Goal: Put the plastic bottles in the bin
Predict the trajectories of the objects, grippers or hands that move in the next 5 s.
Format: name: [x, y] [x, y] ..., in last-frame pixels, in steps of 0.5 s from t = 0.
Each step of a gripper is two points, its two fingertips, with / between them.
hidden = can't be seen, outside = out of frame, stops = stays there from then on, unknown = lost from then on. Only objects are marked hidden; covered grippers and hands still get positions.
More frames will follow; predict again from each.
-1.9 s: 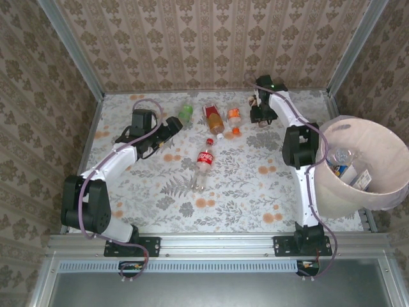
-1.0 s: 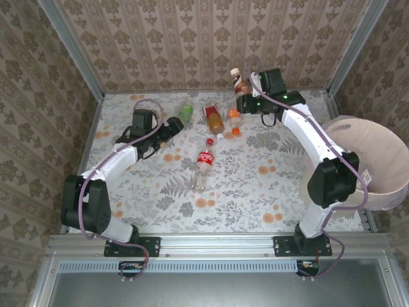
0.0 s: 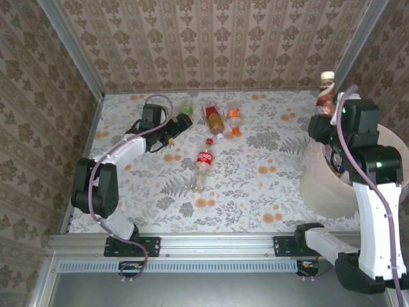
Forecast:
brown coffee bottle: [325, 106] [338, 129] [351, 152] [351, 159] hidden [350, 159] stops
robot's left gripper: [175, 135]/[190, 124] [178, 134]/[193, 122] [179, 133]/[193, 121] [179, 133]/[193, 121] [177, 132]/[191, 120] [173, 136]/[187, 124] [164, 136]/[179, 124] [147, 142]/[163, 129] [143, 147]/[159, 133] stops
robot's right gripper: [317, 121]/[334, 123] [348, 154]/[367, 159] [350, 161]/[382, 169] [341, 151]/[375, 161] [314, 130]/[346, 137] [263, 117]/[291, 115] [230, 121]/[253, 114] [219, 122]/[240, 119] [223, 115]/[240, 115] [226, 115]/[242, 115] [231, 123]/[242, 122]

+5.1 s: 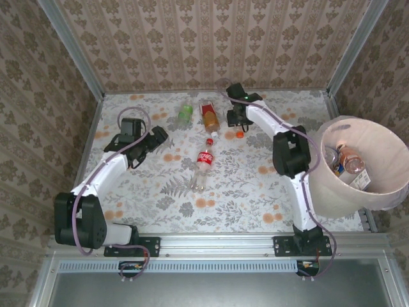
orange-label bottle: [238, 118] [247, 100] [292, 106] [331, 110] hidden [399, 157] [390, 173] hidden [380, 178] stops
robot's left gripper: [147, 149]/[163, 136] [154, 147]/[171, 134] [165, 140]/[182, 128] [179, 128]/[195, 118] [184, 125]/[201, 115] [184, 125]/[201, 115] [184, 125]/[201, 115] [184, 127]/[201, 118] [176, 127]/[195, 119] [165, 131]/[185, 122] [152, 138]/[171, 126]
robot's right gripper: [233, 122]/[244, 121] [240, 104]/[252, 102] [261, 98]/[274, 96] [337, 116]/[353, 119] [378, 164]/[395, 169] [382, 167]/outside [378, 155]/outside [349, 134]/[384, 145] [293, 107]/[323, 112] [242, 108]/[268, 104] [212, 115]/[234, 107]

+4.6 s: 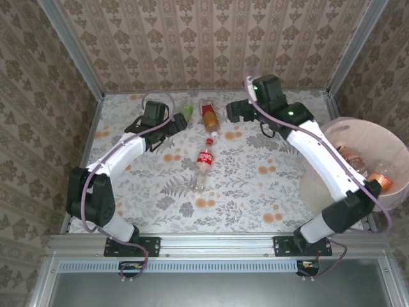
red and gold tea bottle: [210, 118] [210, 118] [210, 118] [210, 118] [210, 117] [212, 117] [222, 117] [237, 108] [266, 107] [326, 111] [338, 134]
robot's left gripper: [162, 132]/[181, 123] [150, 139]/[169, 127] [147, 144]/[165, 132] [144, 144]/[163, 131] [144, 145]/[163, 132] [144, 146]/[162, 134] [144, 146]/[162, 133] [151, 147]/[168, 135] [163, 139]/[181, 128] [167, 131]/[184, 120] [164, 129]/[181, 117]
robot's right gripper: [232, 109]/[257, 103] [210, 118]/[232, 110] [204, 125]/[224, 119] [201, 124]/[220, 119] [203, 124]/[220, 122] [210, 124]/[222, 122] [219, 124]/[233, 121] [231, 118]/[246, 115] [256, 110]/[274, 106] [314, 116]/[334, 119] [339, 136]/[362, 145]

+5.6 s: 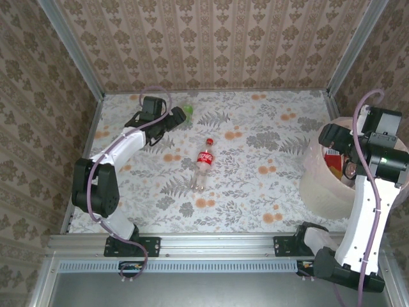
green-label bottle: [185, 114] [185, 114] [185, 114] [185, 114] [185, 114] [186, 114] [187, 113] [187, 113] [191, 112] [209, 112] [214, 116]
robot's left gripper: [164, 128]/[181, 117] [163, 130]/[180, 118] [165, 121]/[183, 112] [164, 122]/[183, 114] [168, 117]/[187, 112] [176, 119]/[194, 118] [176, 121]/[191, 123] [177, 124]/[187, 125] [181, 122]/[191, 122] [200, 122]/[210, 126] [206, 123]/[216, 128]
robot's right gripper: [328, 134]/[355, 145] [318, 131]/[342, 143] [316, 122]/[341, 134] [314, 125]/[338, 138] [281, 123]/[305, 127] [267, 121]/[292, 123] [268, 121]/[293, 123] [260, 120]/[285, 121] [242, 112]/[264, 114] [217, 103]/[234, 108] [212, 105]/[226, 110]

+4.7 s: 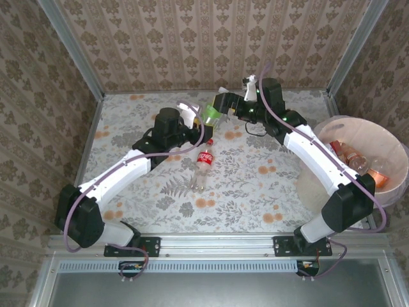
green-label bottle: [212, 114] [216, 117] [260, 112] [308, 107] [363, 134] hidden hidden hidden hidden [360, 140] [360, 140]
robot's left gripper: [202, 122]/[212, 127] [207, 123]/[217, 129] [204, 120]/[222, 131] [184, 128]/[206, 130] [178, 151]/[200, 150] [176, 159]/[198, 158] [175, 162]/[197, 159] [176, 162]/[198, 159] [188, 166]/[209, 168] [191, 173]/[212, 179] [195, 177]/[206, 182]
robot's right gripper: [214, 102]/[231, 108] [213, 105]/[224, 109] [228, 103]/[239, 106] [291, 95]/[307, 97] [358, 118]/[379, 123] [375, 128]/[397, 127] [347, 127]/[379, 119] [343, 114]/[379, 117] [304, 105]/[334, 108] [257, 109]/[284, 105] [257, 106]/[284, 103]

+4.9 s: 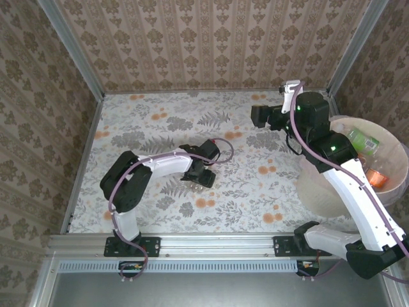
clear Coca-Cola bottle: [204, 166] [202, 161] [201, 142] [199, 122] [200, 112] [204, 110] [208, 107] [237, 104] [280, 99] [332, 97] [358, 106]
robot's left gripper: [194, 178]/[207, 183] [193, 174]/[203, 177] [198, 152]/[207, 153] [201, 135]/[208, 136] [203, 127]/[209, 129] [208, 125]/[213, 127] [210, 125]/[215, 128] [204, 122]/[216, 128] [183, 123]/[200, 121] [180, 129]/[198, 125] [181, 128]/[199, 122]
robot's right gripper: [256, 107]/[283, 103] [256, 108]/[284, 104] [252, 106]/[278, 104] [230, 107]/[252, 105] [205, 103]/[223, 100] [195, 101]/[209, 99] [196, 101]/[204, 100] [222, 94]/[233, 95] [261, 91]/[274, 91] [316, 86]/[334, 86] [367, 107]/[388, 108]

